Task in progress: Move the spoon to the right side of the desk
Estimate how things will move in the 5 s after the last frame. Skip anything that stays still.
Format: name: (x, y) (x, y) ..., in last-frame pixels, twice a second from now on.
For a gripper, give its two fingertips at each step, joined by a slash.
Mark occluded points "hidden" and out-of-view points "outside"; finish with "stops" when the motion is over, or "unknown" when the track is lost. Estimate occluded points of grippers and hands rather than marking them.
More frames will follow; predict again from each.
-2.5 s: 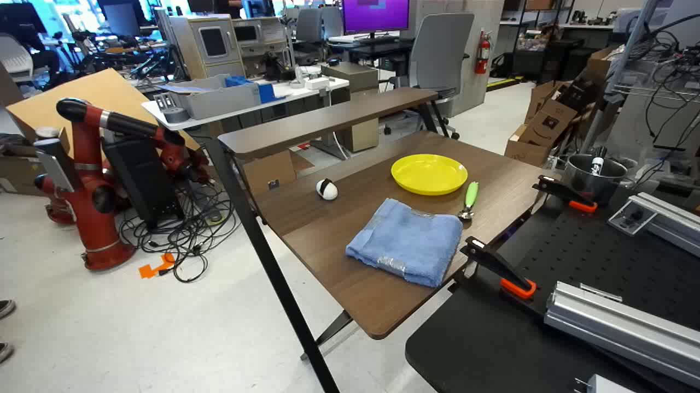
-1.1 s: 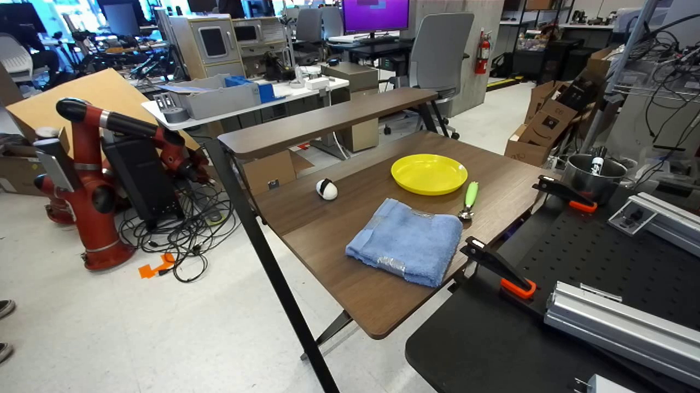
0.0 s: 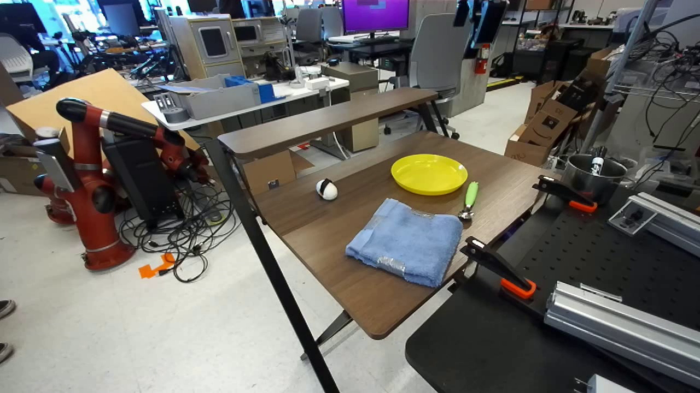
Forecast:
gripper: (457, 26)/(468, 56) (417, 99)/(439, 125) (410, 109)/(436, 129) (409, 109)/(435, 130) (413, 130)/(444, 149) (427, 163)/(468, 177) (444, 185)/(489, 194) (455, 182)/(499, 187) (453, 202)/(497, 203) (454, 201)/(488, 202) (465, 204)/(481, 204)

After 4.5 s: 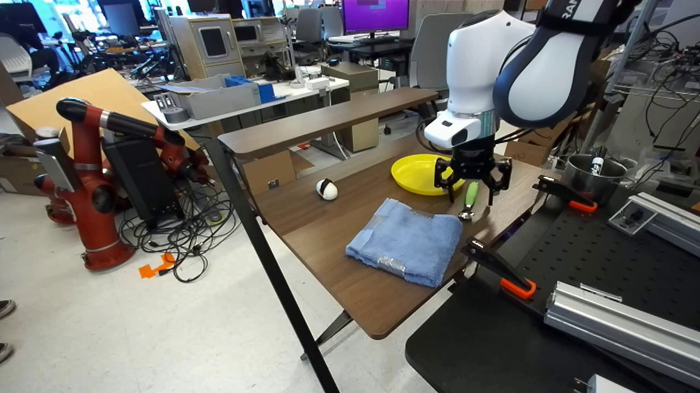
green-handled spoon: (469, 200) (471, 200) (469, 202) (469, 201) (475, 186) (484, 165) (498, 152) (498, 158) (498, 154) (513, 154) (515, 153)
gripper: (453, 201)/(489, 202) (465, 203)/(482, 204) (465, 205)/(477, 205) (461, 208)/(474, 209) (469, 193)/(481, 195) (474, 169)/(485, 173) (494, 155)/(504, 159) (497, 165)/(506, 169) (488, 161)/(494, 163) (510, 161)/(514, 163) (514, 158)/(516, 159)

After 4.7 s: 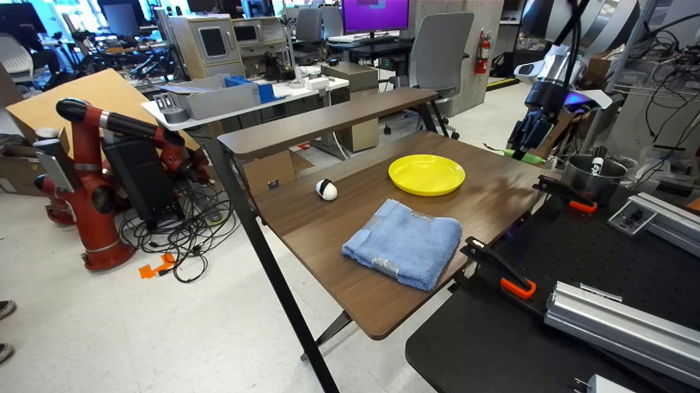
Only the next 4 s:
green-handled spoon: (520, 155) (512, 152) (505, 150) (495, 152) (492, 162) stops
gripper: (513, 161)/(516, 162) (513, 157)/(515, 157) (505, 154)/(505, 155) (495, 158)/(493, 160) (495, 166)/(492, 168) (496, 161)/(489, 167) (497, 158)/(488, 165) (512, 137)/(507, 144) (515, 134)/(511, 141)

